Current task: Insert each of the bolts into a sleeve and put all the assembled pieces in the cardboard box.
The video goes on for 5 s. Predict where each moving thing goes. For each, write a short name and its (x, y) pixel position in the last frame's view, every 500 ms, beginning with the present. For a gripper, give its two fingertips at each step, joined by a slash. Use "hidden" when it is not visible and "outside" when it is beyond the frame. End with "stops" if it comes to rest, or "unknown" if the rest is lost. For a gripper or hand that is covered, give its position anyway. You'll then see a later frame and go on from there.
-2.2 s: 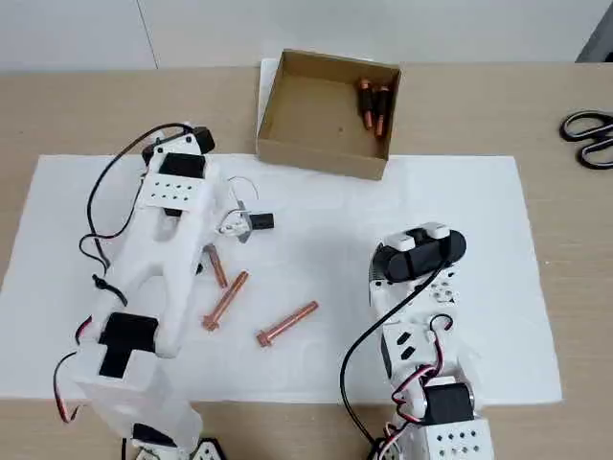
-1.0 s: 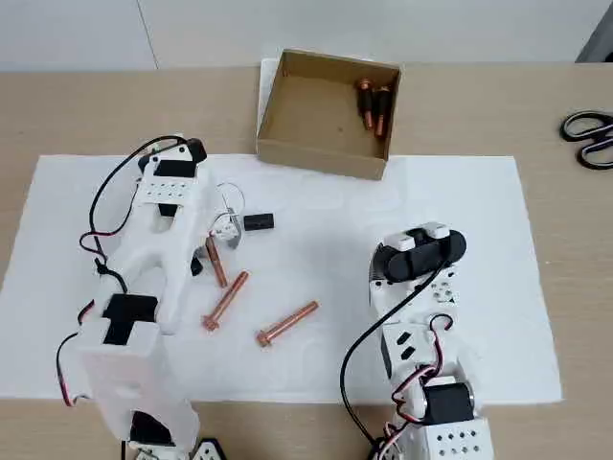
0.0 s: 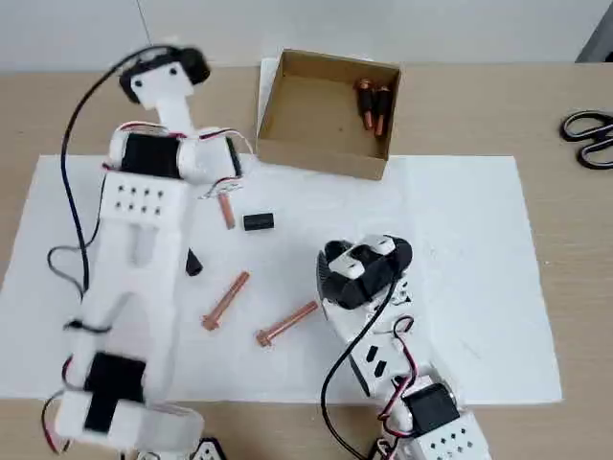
copper bolt: (223, 199) (244, 189) (265, 179) (285, 169) (302, 186) (319, 203) (327, 209) (326, 219) (323, 223) (324, 227) (362, 224)
black sleeve: (335, 253) (331, 244) (328, 235) (324, 226) (323, 226) (323, 225) (323, 226) (323, 226) (322, 226) (323, 228) (361, 227)
left gripper: (212, 191)/(226, 188) (229, 179)/(248, 175) (246, 167)/(271, 162) (262, 155)/(293, 149) (284, 170)/(314, 172) (306, 186)/(335, 194) (317, 190)/(345, 202) (313, 198)/(343, 214) (297, 186)/(342, 218) (303, 184)/(344, 220) (218, 150)/(232, 158)
right gripper: (322, 252)/(345, 242) (317, 242)/(340, 230) (312, 232)/(336, 218) (307, 221)/(331, 206) (307, 221)/(331, 206) (307, 221)/(331, 206) (306, 221)/(331, 206) (306, 221)/(332, 206) (307, 220)/(332, 205) (307, 220)/(332, 205) (348, 215)/(374, 203)

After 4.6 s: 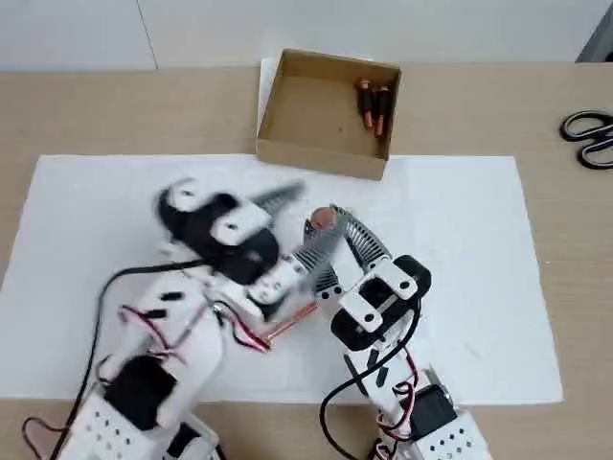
copper bolt: (324, 228) (372, 223) (393, 213) hidden hidden hidden hidden hidden (352, 113) stops
black sleeve: (323, 228) (371, 226) (392, 216) hidden hidden hidden hidden hidden (353, 115) stops
left gripper: (305, 184)/(345, 220) (196, 141)/(204, 142) (196, 185)/(204, 186) (178, 192)/(186, 193) (178, 191)/(185, 192) (174, 185)/(181, 186) (168, 179)/(175, 180) (167, 178)/(174, 179) (167, 177)/(173, 178) (172, 183)/(179, 184) (173, 185)/(180, 186)
right gripper: (307, 219)/(332, 205) (358, 214)/(384, 202) (377, 202)/(404, 193) (349, 136)/(369, 129) (345, 113)/(365, 107) (344, 118)/(368, 111) (341, 116)/(373, 107) (334, 110)/(365, 103) (303, 162)/(331, 146) (282, 204)/(302, 179) (272, 221)/(286, 191)

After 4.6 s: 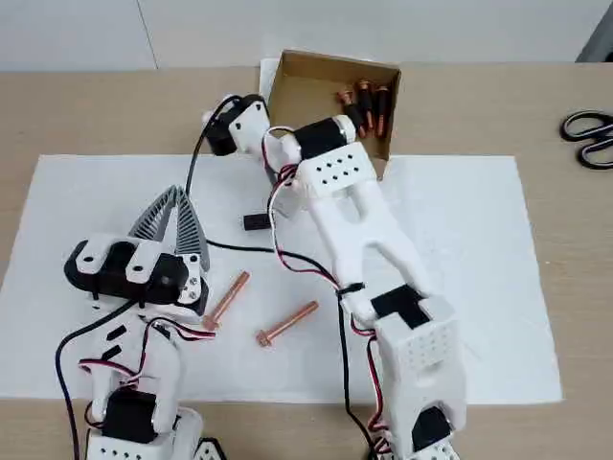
black sleeve: (259, 221) hidden hidden hidden hidden hidden hidden hidden hidden (306, 246) hidden
left gripper: (173, 185)/(180, 186) (173, 185)/(180, 186) (173, 185)/(180, 186) (173, 185)/(180, 186) (173, 184)/(180, 185) (173, 184)/(180, 185) (173, 185)/(180, 186) (173, 185)/(180, 186) (173, 185)/(180, 186) (175, 192)/(182, 193) (181, 227)/(188, 228)
right gripper: (279, 211)/(297, 185) (270, 223)/(284, 192) (261, 235)/(270, 200) (253, 244)/(258, 206) (248, 239)/(254, 209) (249, 236)/(254, 213) (256, 234)/(262, 211) (265, 218)/(274, 198) (276, 219)/(289, 201) (307, 253)/(323, 237) (356, 242)/(377, 231)

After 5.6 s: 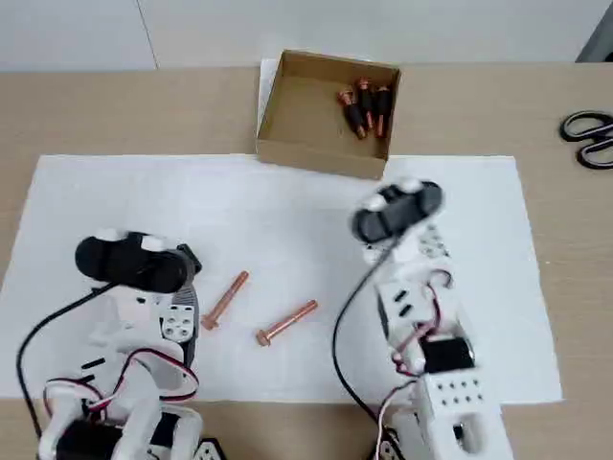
copper bolt: (225, 301) (225, 301) (225, 301) (225, 301) (226, 301) (223, 299) (222, 294) (245, 279) (245, 244) (246, 243) (249, 253)
left gripper: (176, 269)/(186, 270) (177, 280)/(189, 282) (193, 295)/(207, 303) (206, 298)/(233, 315) (210, 298)/(236, 316) (209, 299)/(231, 313) (211, 296)/(225, 307) (229, 273)/(232, 287) (229, 238)/(229, 253) (243, 223)/(243, 242) (261, 214)/(262, 239)

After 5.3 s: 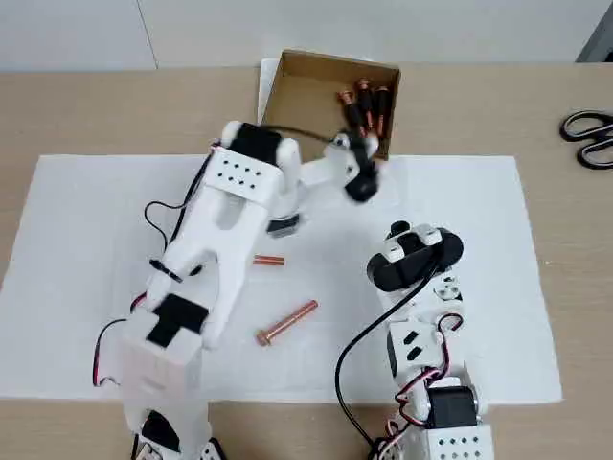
black sleeve: (399, 232) (399, 232) (399, 232) (399, 232) (399, 232) (399, 232) (395, 232) (375, 233) (368, 230) (381, 226) (382, 226)
copper bolt: (251, 259) (251, 259) (251, 259) (251, 259) (251, 259) (252, 260) (262, 241) (295, 200) (336, 162) (350, 107) (369, 121)
left gripper: (272, 209)/(274, 237) (239, 222)/(258, 221) (235, 255)/(255, 246) (221, 252)/(239, 222) (228, 271)/(239, 236) (232, 271)/(239, 247) (241, 245)/(250, 230) (277, 197)/(289, 186) (320, 153)/(338, 151) (338, 97)/(362, 97) (361, 109)/(388, 113)
right gripper: (387, 237)/(410, 229) (387, 237)/(410, 229) (387, 237)/(410, 229) (387, 237)/(410, 229) (387, 237)/(410, 229) (387, 237)/(410, 229) (382, 237)/(405, 229) (362, 236)/(385, 226) (356, 231)/(379, 221) (367, 225)/(391, 217) (368, 223)/(392, 217)

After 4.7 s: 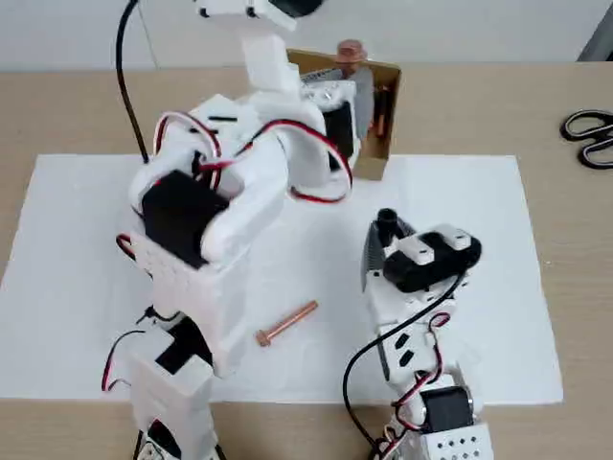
black sleeve: (387, 225) (379, 227) (379, 227) (373, 219) (367, 211) (364, 205) stops
copper bolt: (350, 79) (382, 149) (329, 129) (336, 140) (342, 151) (346, 157) (346, 171) (352, 171) (355, 170) (356, 172) (359, 186)
left gripper: (340, 69)/(367, 69) (374, 135)/(401, 142) (318, 120)/(343, 121) (324, 128)/(350, 131) (330, 137)/(358, 142) (333, 142)/(362, 149) (333, 157)/(362, 165) (339, 158)/(368, 165) (343, 156)/(371, 164) (343, 157)/(372, 167) (334, 166)/(376, 186)
right gripper: (373, 222)/(397, 217) (365, 223)/(389, 218) (365, 223)/(389, 218) (358, 215)/(383, 207) (351, 206)/(376, 197) (348, 200)/(373, 189) stops

